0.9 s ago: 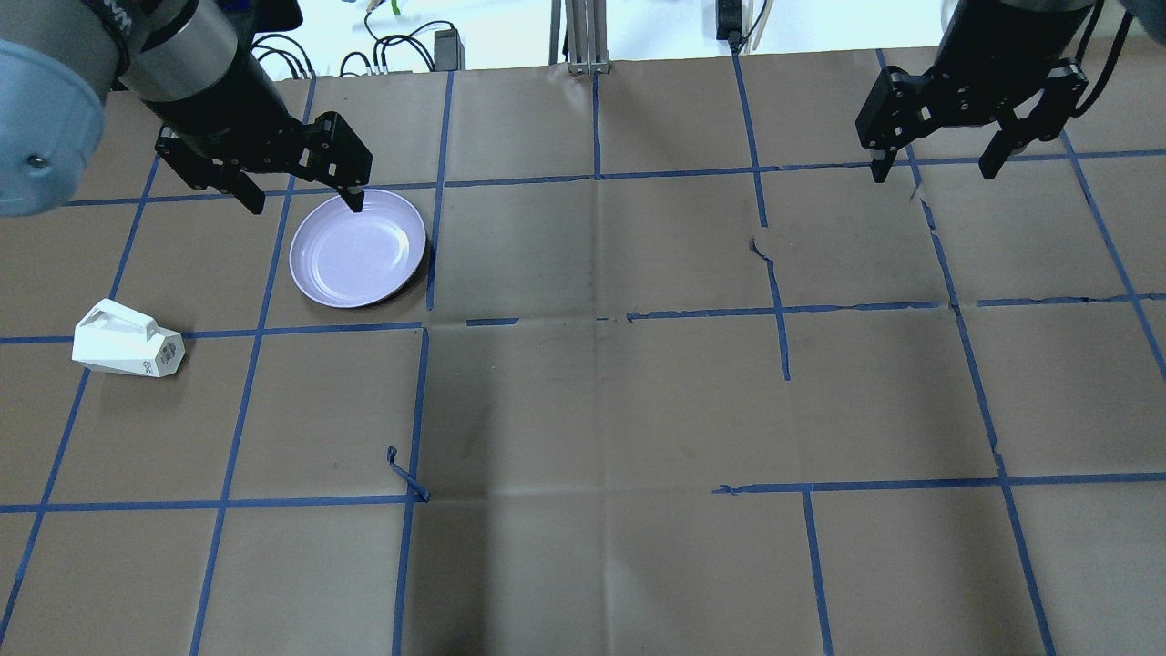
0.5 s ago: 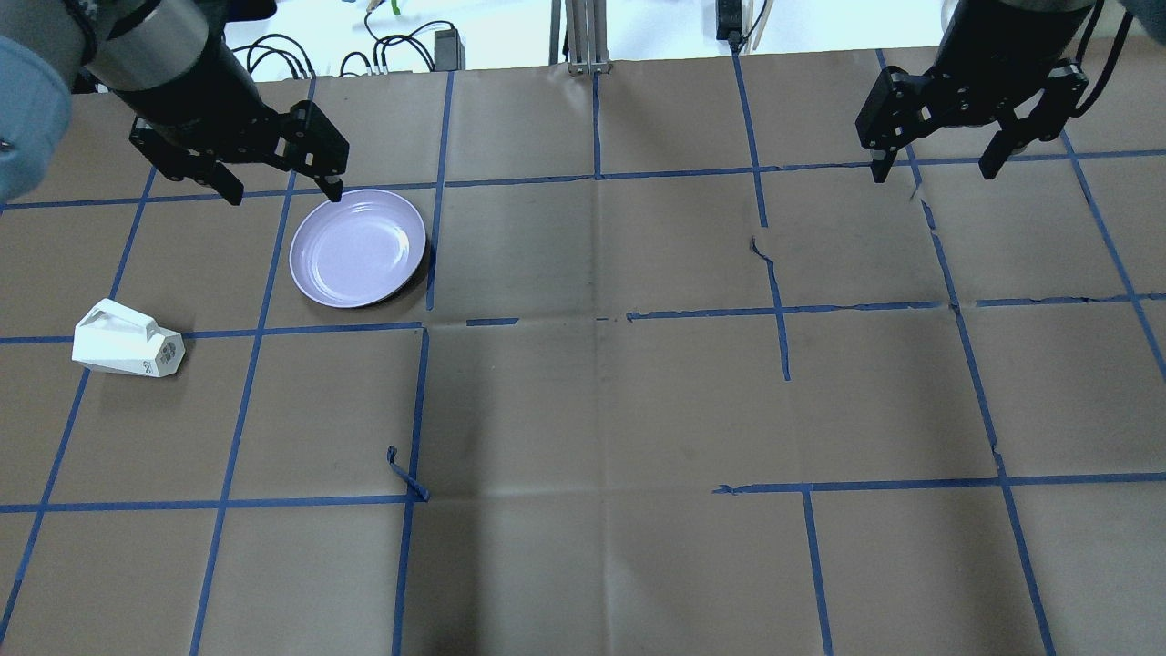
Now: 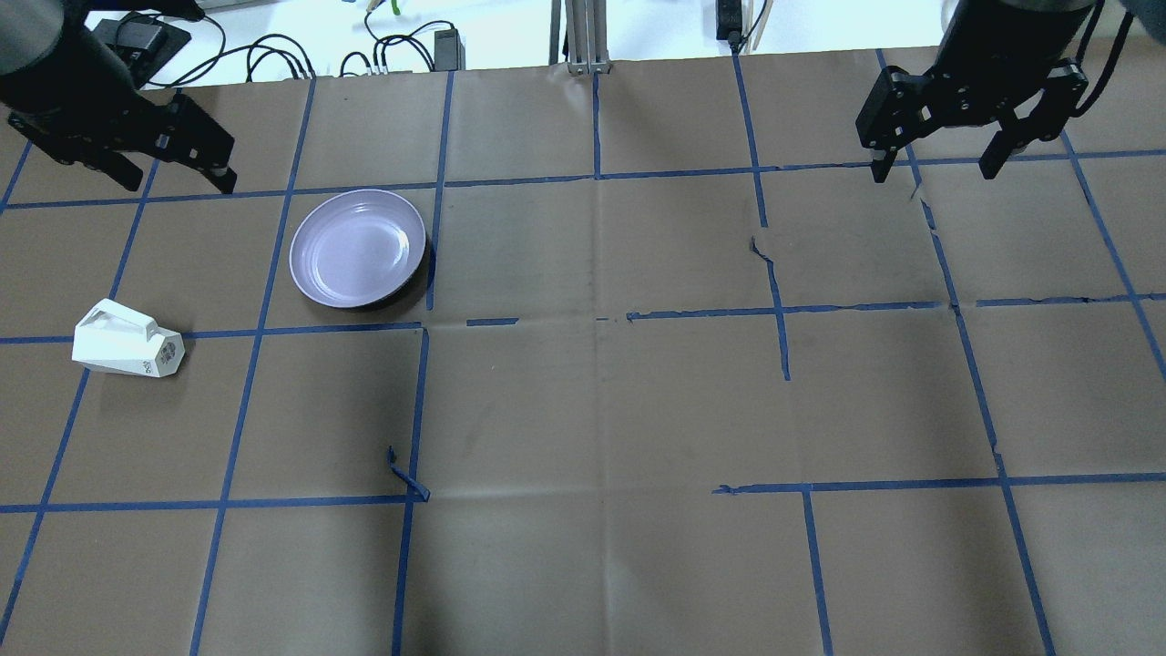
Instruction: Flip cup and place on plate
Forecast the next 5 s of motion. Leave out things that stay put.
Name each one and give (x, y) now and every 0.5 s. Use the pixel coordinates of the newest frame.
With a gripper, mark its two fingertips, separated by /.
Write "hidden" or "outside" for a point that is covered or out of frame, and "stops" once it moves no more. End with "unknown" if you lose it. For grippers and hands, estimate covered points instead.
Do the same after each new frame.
white faceted cup: (126, 341) (126, 341) (126, 341) (126, 341) (127, 342) (127, 339) (120, 301) (180, 241) (263, 197) (334, 217) (343, 223)
robot's left gripper: (70, 207)/(154, 211) outside/(46, 274) outside/(31, 307) (52, 344)/(62, 353) (83, 349)/(87, 360) (98, 346)/(99, 349) (98, 300)/(99, 300) (165, 235)/(167, 235) (276, 194)/(279, 194) (349, 219)/(352, 220) (358, 248)/(361, 249)

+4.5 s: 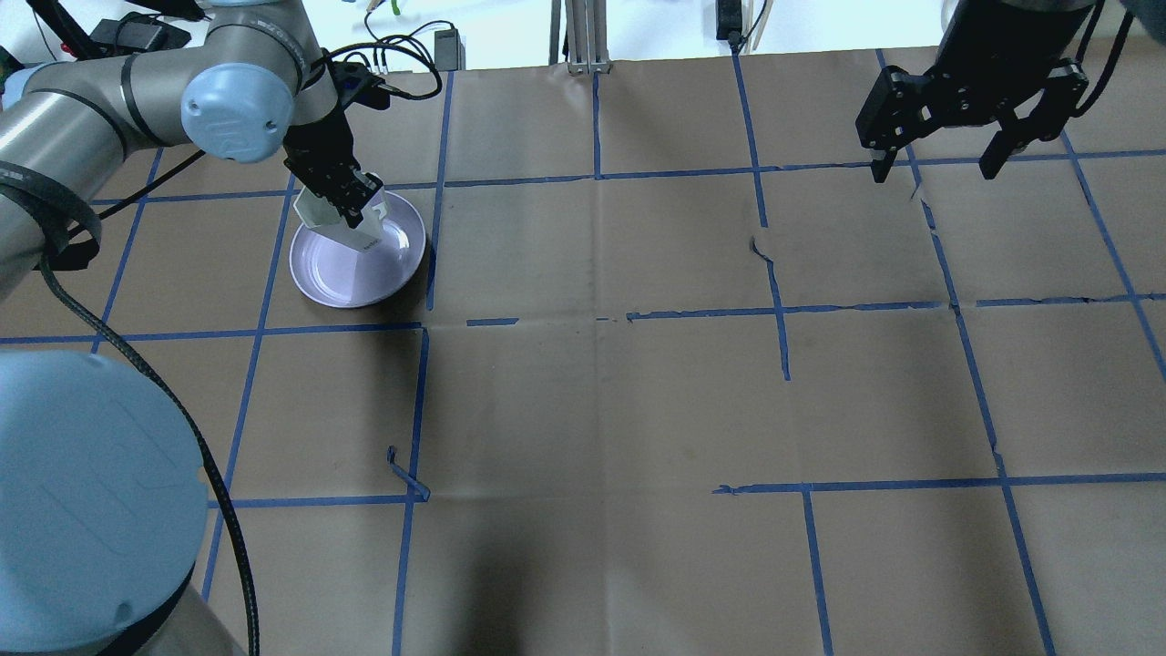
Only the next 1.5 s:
robot's left gripper: (351, 223)/(353, 224) (357, 249)/(362, 251) (332, 229)/(372, 247) (267, 185)/(345, 200)

